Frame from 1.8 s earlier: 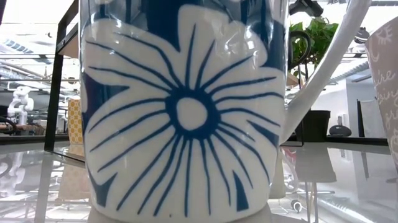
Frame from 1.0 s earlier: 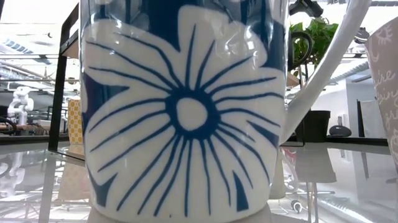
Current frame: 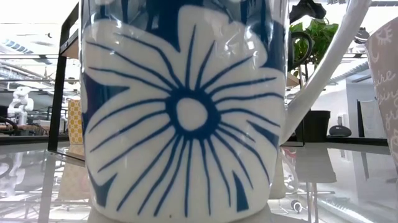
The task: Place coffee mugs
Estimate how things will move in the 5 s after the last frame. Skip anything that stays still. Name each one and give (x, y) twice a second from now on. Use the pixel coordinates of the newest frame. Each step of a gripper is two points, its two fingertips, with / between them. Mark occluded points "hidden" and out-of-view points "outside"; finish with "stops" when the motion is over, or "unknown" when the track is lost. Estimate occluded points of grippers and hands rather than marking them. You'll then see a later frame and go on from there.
robot's left gripper: (196, 9)/(197, 5) (192, 15)/(194, 10) (172, 29)/(175, 25) (162, 2)/outside outside (157, 3)/outside (157, 10)/(160, 5) (157, 14)/(159, 10) (162, 9)/(165, 5) (165, 15)/(168, 11) (169, 16)/(172, 12)
robot's right gripper: (270, 16)/(280, 26) (280, 24)/(287, 31) (279, 35)/(284, 37) (277, 36)/(283, 38) (275, 50)/(277, 51) (266, 61)/(268, 61) (276, 88)/(274, 86) (279, 99)/(274, 97) (275, 100)/(271, 98) (279, 98)/(276, 96) (283, 98)/(278, 94)

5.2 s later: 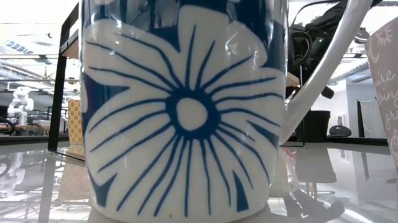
cream mug: (259, 154) (258, 149) (266, 125) (295, 93) hidden hidden hidden hidden hidden hidden (263, 8)
robot's right gripper: (284, 104)/(278, 100) (281, 107)/(280, 106) (289, 90)/(288, 90) (310, 63)/(310, 63) (285, 28)/(285, 28) (265, 5)/(265, 5) outside outside outside outside outside

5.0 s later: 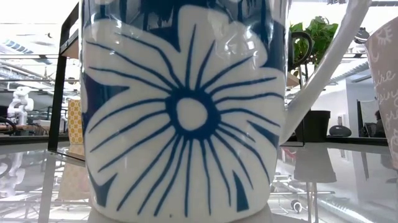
cream mug: (262, 7) (271, 12) hidden hidden hidden hidden hidden hidden hidden hidden hidden
robot's right gripper: outside outside outside (271, 3)/(270, 3) (270, 5)/(269, 5) (274, 7)/(265, 8) (270, 1)/(257, 2) outside outside outside outside

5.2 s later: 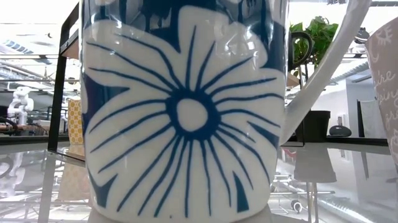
robot's left gripper: (163, 11)/(165, 6) (158, 13)/(160, 8) (154, 12)/(156, 7) (154, 12)/(157, 7) (154, 12)/(157, 7) (154, 12)/(157, 7) (154, 13)/(157, 8) (155, 13)/(157, 8) (152, 17)/(154, 12) (117, 45)/(118, 42) (104, 55)/(106, 51)
robot's right gripper: outside outside outside outside/(271, 5) (269, 3)/(272, 7) outside/(278, 2) outside/(279, 3) outside/(280, 6) outside outside outside

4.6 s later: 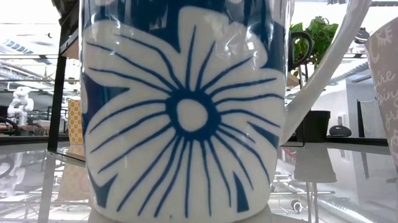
robot's left gripper: (112, 52)/(112, 50) (103, 55)/(105, 50) (107, 57)/(107, 51) (97, 71)/(95, 68) (95, 80)/(91, 80) (99, 87)/(93, 86) (100, 92)/(98, 91) (99, 94)/(95, 92) (103, 94)/(101, 92) (108, 86)/(105, 80) (118, 86)/(116, 82)

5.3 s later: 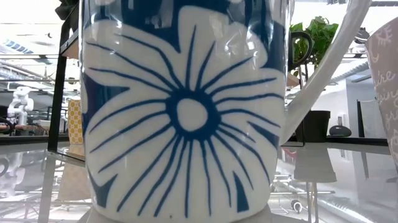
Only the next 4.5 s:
robot's left gripper: (117, 90)/(115, 87) (97, 91)/(93, 88) (102, 89)/(99, 86) (115, 83)/(112, 80) (136, 75)/(139, 73) (129, 96)/(140, 92) (132, 105)/(138, 103) (149, 63)/(150, 62) (145, 12)/(146, 11) outside
robot's right gripper: outside outside outside outside outside outside outside outside outside outside/(333, 5)

